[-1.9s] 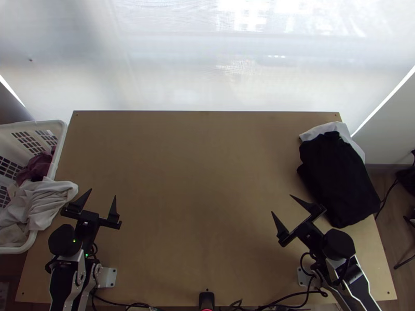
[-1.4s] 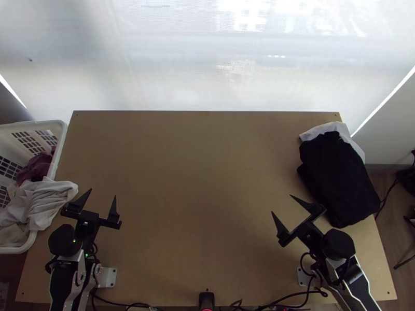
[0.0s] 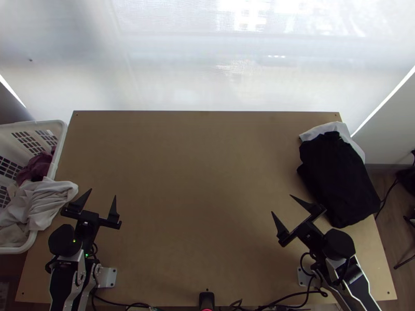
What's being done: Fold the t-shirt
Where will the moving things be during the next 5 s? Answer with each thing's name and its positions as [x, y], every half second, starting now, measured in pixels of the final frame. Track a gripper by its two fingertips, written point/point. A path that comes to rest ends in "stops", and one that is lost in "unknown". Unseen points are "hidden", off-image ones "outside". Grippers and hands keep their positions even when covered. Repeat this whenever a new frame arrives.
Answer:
robot's left gripper: [95, 191]/[119, 199] [96, 191]/[120, 199] [96, 191]/[120, 199] [96, 191]/[120, 199] [104, 191]/[127, 201] [125, 196]/[144, 212] [114, 184]/[136, 199] [50, 161]/[81, 164] [2, 184]/[30, 178] [5, 189]/[28, 186] [24, 201]/[42, 201]
robot's right gripper: [270, 213]/[289, 195] [270, 213]/[289, 195] [270, 213]/[289, 195] [270, 213]/[289, 195] [268, 215]/[287, 196] [265, 220]/[281, 199] [272, 201]/[293, 184] [270, 168]/[295, 152] [275, 141]/[303, 126] [278, 129]/[308, 113] [279, 127]/[309, 111]

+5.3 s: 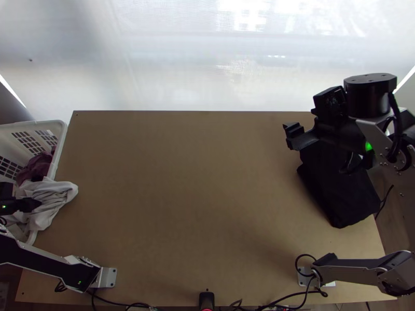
light grey t-shirt: [36, 204] [36, 204] [51, 196] [87, 195] [129, 194] [159, 193] stops
robot's left gripper: [30, 203]/[42, 203] [42, 204]/[42, 204] [62, 181]/[62, 181] [136, 178]/[136, 179] [202, 182]/[202, 183] [240, 178]/[242, 183] [226, 153]/[237, 171] [158, 157]/[169, 176] [135, 166]/[148, 184] [131, 169]/[146, 185] [145, 160]/[158, 176]
robot's right gripper: [280, 126]/[310, 110] [282, 124]/[313, 109] [282, 126]/[312, 111] [289, 139]/[319, 125] [308, 163]/[339, 152] [322, 178]/[351, 171] [312, 187]/[342, 178] [279, 191]/[302, 179] [235, 194]/[252, 177] [227, 191]/[242, 175] [235, 183]/[239, 177]

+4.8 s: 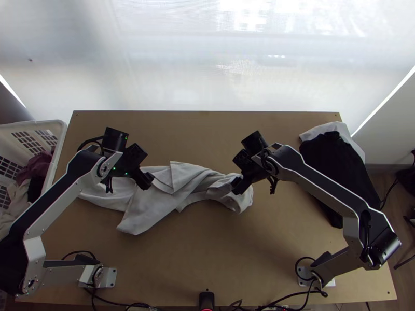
light grey t-shirt: [162, 193] [162, 193] [162, 193] [162, 193] [162, 193] [162, 193] [165, 189] [175, 170] [167, 148] [155, 139] [150, 178]
robot's left gripper: [139, 164]/[153, 180] [160, 158]/[173, 174] [170, 153]/[182, 167] [164, 155]/[176, 168] [168, 160]/[177, 170] [173, 166]/[176, 169] [170, 159]/[170, 159] [135, 123]/[135, 123] [59, 91]/[59, 91] outside [13, 126]/[13, 126]
robot's right gripper: [231, 188]/[243, 175] [238, 183]/[239, 182] [242, 186]/[242, 185] [242, 186]/[242, 186] [242, 185]/[242, 185] [243, 186]/[244, 185] [246, 180]/[247, 179] [266, 151]/[266, 150] [296, 124]/[297, 123] [293, 119]/[294, 118] [277, 191]/[277, 190]

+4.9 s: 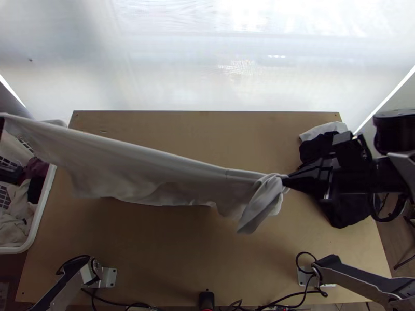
light grey t-shirt: [148, 174] [158, 194] [161, 196] [163, 198] [165, 200] [165, 200] [164, 200] [162, 195] [153, 178] [155, 156] [171, 153]
robot's left gripper: [2, 113]/[2, 113] [44, 150]/[44, 150] [78, 172]/[78, 172] [91, 179]/[91, 179] [90, 178]/[90, 178] [86, 178]/[86, 178] [84, 177]/[84, 177] [82, 174]/[82, 174] [60, 141]/[60, 141] [28, 105]/[28, 105] outside
robot's right gripper: [280, 178]/[280, 178] [265, 195]/[266, 195] [250, 185]/[252, 184] [239, 196]/[253, 186] [242, 222]/[254, 207] [241, 208]/[253, 193] [238, 201]/[246, 191] [239, 193]/[239, 192] [240, 166]/[240, 165] [275, 137]/[275, 136] [322, 120]/[323, 120]

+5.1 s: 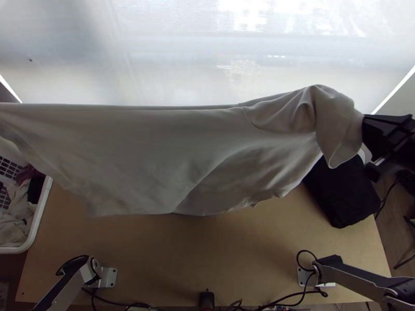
light grey t-shirt: [175, 153] [195, 189] [191, 196] [198, 192] [208, 213] [208, 213] [198, 199] [190, 184] [186, 167] [188, 162] [190, 163]
robot's left gripper: outside outside outside outside outside outside outside outside [28, 107]/[28, 107] [85, 106]/[85, 106] [101, 108]/[101, 108]
robot's right gripper: [338, 116]/[339, 116] [407, 145]/[408, 145] outside outside outside outside outside [387, 111]/[388, 111] [306, 104]/[306, 104] [284, 103]/[284, 103] [271, 102]/[271, 102]

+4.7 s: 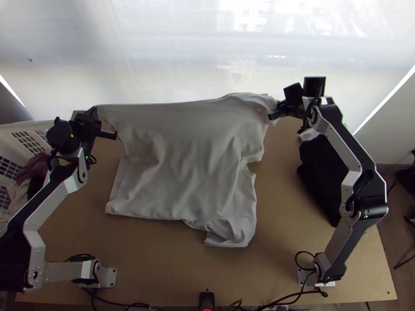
light grey t-shirt: [189, 163] [190, 164] [190, 165] [191, 166] [191, 168] [191, 174] [190, 180] [189, 183] stops
robot's left gripper: [95, 107]/[95, 107] [103, 108]/[103, 108] [114, 115]/[114, 115] [130, 112]/[130, 112] [125, 110]/[125, 110] [123, 124]/[123, 124] [114, 144]/[114, 144] [118, 155]/[118, 155] [120, 161]/[120, 161] [114, 158]/[125, 170] [109, 153]/[124, 168]
robot's right gripper: [278, 103]/[278, 103] [267, 99]/[267, 99] [261, 98]/[262, 98] [266, 103]/[266, 103] [264, 104]/[264, 104] [256, 121]/[257, 121] [267, 143]/[267, 143] [263, 164]/[263, 164] [259, 173]/[259, 173] [258, 180]/[262, 177] [254, 181]/[272, 168]

